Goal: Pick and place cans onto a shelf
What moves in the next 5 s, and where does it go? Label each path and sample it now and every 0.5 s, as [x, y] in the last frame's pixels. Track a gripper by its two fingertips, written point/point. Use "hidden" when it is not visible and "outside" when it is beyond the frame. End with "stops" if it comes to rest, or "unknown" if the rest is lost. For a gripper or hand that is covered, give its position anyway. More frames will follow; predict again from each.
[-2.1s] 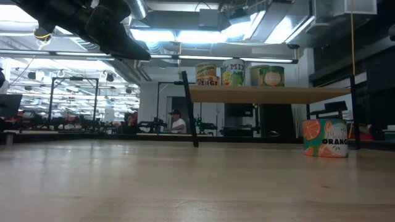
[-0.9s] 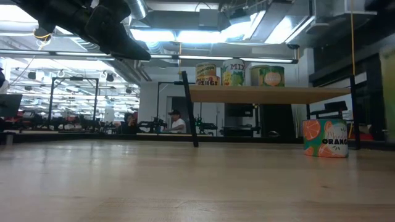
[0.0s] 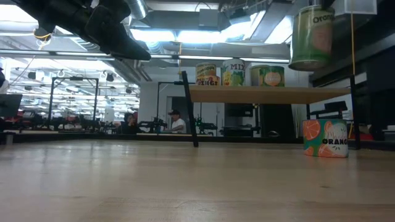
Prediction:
green oranges can: [312, 38] [304, 37] [299, 53] [296, 69] [296, 77] stops
robot's right gripper: [324, 8]/[324, 8] [316, 13]/[316, 13] [305, 32]/[305, 32] [298, 54]/[298, 54] [296, 63]/[296, 63] [296, 63]/[296, 64] [295, 63]/[295, 64] [293, 63]/[292, 63] [288, 51]/[288, 51] [290, 18]/[290, 20] [334, 25]/[333, 27]

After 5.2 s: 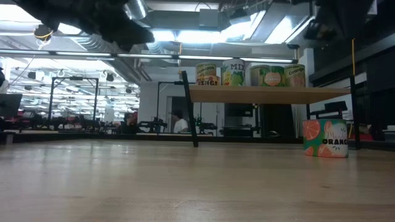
teal and white mandarin oranges can: [325, 138] [325, 138] [325, 138] [325, 138] [325, 138] [325, 138] [322, 116] [314, 64] [316, 31] [317, 28] [313, 35]
robot's left gripper: [154, 40]/[153, 38] [168, 30]/[167, 27] [181, 45]/[179, 43] [181, 47]/[179, 45] [181, 47]/[179, 45] [182, 44]/[180, 42] [161, 11]/[160, 8] [128, 19]/[126, 17] [105, 32]/[102, 31] [96, 24]/[94, 22] [97, 27]/[94, 26]
robot's right gripper: [349, 35]/[347, 38] [351, 74]/[349, 76] [334, 102]/[331, 102] [331, 104]/[329, 105] [330, 105]/[320, 108] [340, 127]/[332, 127] [327, 110]/[327, 111] [317, 41]/[317, 41] [322, 13]/[322, 14] [324, 11]/[324, 11] [318, 23]/[318, 23]

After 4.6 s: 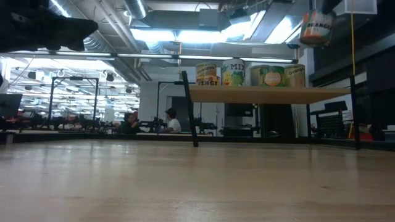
teal and white mandarin oranges can: [317, 28] [312, 37] [309, 62] [308, 73] [308, 76] stops
robot's right gripper: [324, 12]/[324, 13] [317, 25]/[317, 25] [314, 54]/[314, 54] [311, 62]/[311, 63] [310, 68]/[310, 68] [311, 68]/[308, 69] [311, 67]/[307, 68] [298, 41]/[294, 43] outside/[297, 4] [301, 10]/[296, 16] outside/[314, 5]

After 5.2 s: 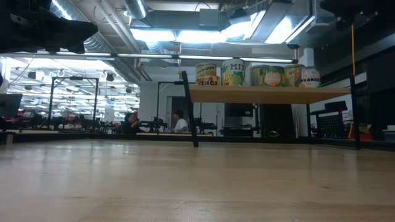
robot's right gripper: outside/[318, 4] [324, 13]/[319, 19] [321, 22]/[317, 27] [314, 36]/[310, 40] [306, 52]/[304, 55] [301, 59]/[300, 61] [306, 58]/[302, 61] stops

